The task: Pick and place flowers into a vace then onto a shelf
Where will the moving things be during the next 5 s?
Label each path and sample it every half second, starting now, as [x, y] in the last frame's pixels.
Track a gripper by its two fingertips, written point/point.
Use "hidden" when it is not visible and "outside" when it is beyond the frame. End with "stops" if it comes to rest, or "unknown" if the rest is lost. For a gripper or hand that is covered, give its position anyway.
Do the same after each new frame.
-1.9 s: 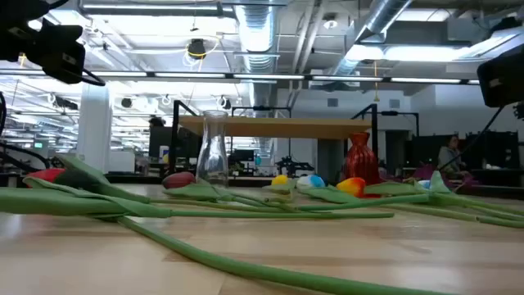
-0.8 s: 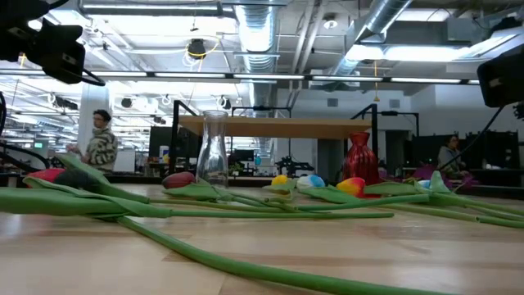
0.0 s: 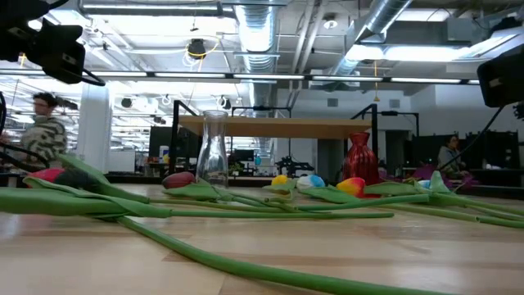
robot's left gripper: [79, 31]/[48, 11] [79, 31]/[48, 11] [79, 31]/[48, 11] [79, 30]/[47, 11] [82, 31]/[53, 13] outside outside outside outside outside outside
robot's right gripper: outside/[498, 66] outside/[497, 66] outside/[497, 65] outside outside [425, 32]/[411, 58] [350, 53]/[354, 84] [239, 85]/[264, 115] [237, 138]/[272, 157] [257, 182]/[294, 194] [259, 197]/[295, 207]

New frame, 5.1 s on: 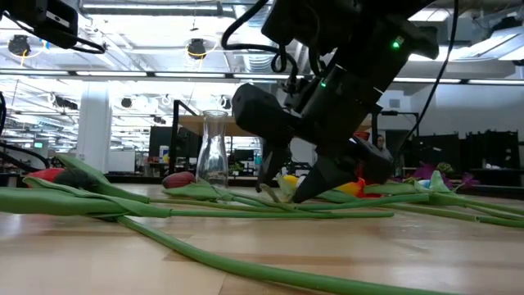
yellow tulip: [283, 188] [277, 190] [273, 185] [259, 171] [272, 192] [272, 192] [272, 192] [272, 192] [273, 191] [267, 184] [224, 139]
robot's right gripper: [262, 198]/[295, 208] [279, 206]/[281, 207] [277, 200]/[277, 200] [263, 148]/[263, 148] [237, 95]/[237, 95] [249, 132]/[256, 133] [237, 164]/[263, 168] [243, 187]/[269, 191] [257, 199]/[271, 201] [263, 198]/[266, 199] [221, 127]/[222, 128]

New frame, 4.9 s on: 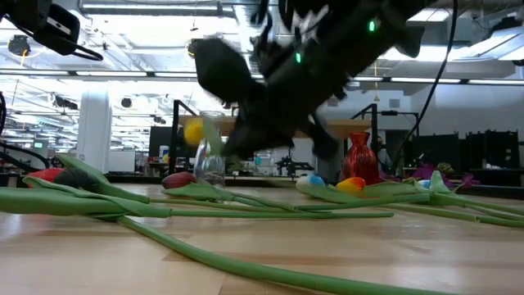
yellow tulip: [228, 157] [208, 67] [197, 14] [196, 10] [197, 10] [198, 11] [195, 14] [181, 26] [179, 30] [178, 34] [185, 34]
robot's right gripper: [224, 151]/[225, 151] [177, 17]/[177, 17] outside outside outside outside outside outside [147, 2]/[174, 15] [160, 33]/[187, 47] [157, 24]/[185, 40]

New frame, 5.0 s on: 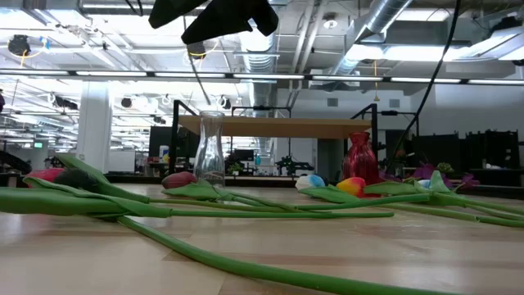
yellow tulip: [185, 34] [193, 41] [201, 51] [192, 59] [196, 82] [200, 106] [201, 111] [201, 111] [201, 111] hidden hidden
clear glass vase: [210, 151] [210, 151] [210, 151] [197, 149] [197, 150] [197, 151] [197, 152] [197, 152] [197, 152] hidden hidden
robot's left gripper: outside [206, 10]/[206, 10] [217, 38]/[217, 38] [206, 52]/[205, 50] [208, 52]/[205, 49] [208, 53]/[205, 49] outside outside outside outside outside
robot's right gripper: [157, 24]/[185, 40] [158, 23]/[186, 39] [157, 23]/[185, 40] [157, 24]/[185, 40] [157, 24]/[185, 40] [159, 26]/[186, 42] [178, 49]/[204, 61] [177, 83]/[202, 95] [178, 119]/[201, 125] [166, 162]/[187, 166] [165, 226]/[180, 223]

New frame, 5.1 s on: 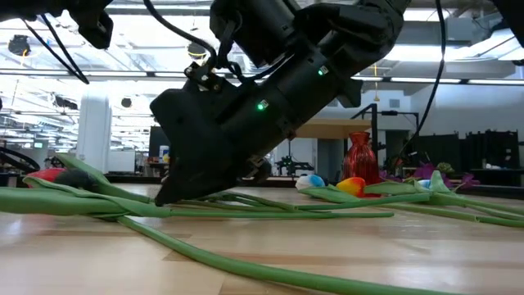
red tulip: [143, 195] [123, 93] hidden [238, 7] [237, 9] [238, 10] [238, 11] [226, 13] [201, 13] [191, 23] [187, 31]
tulip with broad green leaves: [135, 206] [173, 217] [180, 220] stops
black tulip: [172, 241] [186, 241] stops
robot's left gripper: outside [127, 1]/outside [128, 0]/outside outside outside outside outside outside outside outside [194, 14]/[194, 14]
robot's right gripper: [172, 229]/[181, 227] [163, 137]/[163, 137] outside outside outside outside outside outside outside [169, 6]/[186, 37] outside/[190, 31]

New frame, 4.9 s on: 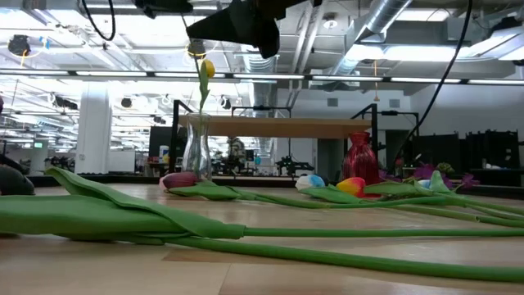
red tulip: [187, 29] [186, 35] [191, 40] [199, 69] [210, 102] stops
robot's left gripper: [192, 11]/[192, 11] [193, 26]/[193, 26] [200, 32]/[200, 32] [200, 46]/[199, 42] [187, 45]/[187, 40] outside outside outside outside outside outside
robot's right gripper: outside/[189, 33] outside/[190, 29] outside/[191, 30] outside/[191, 31] outside/[191, 31] [193, 43]/[212, 71] [230, 85]/[254, 104] [290, 106]/[321, 122] [236, 145]/[262, 168] [253, 207]/[270, 221] [298, 230]/[300, 231]

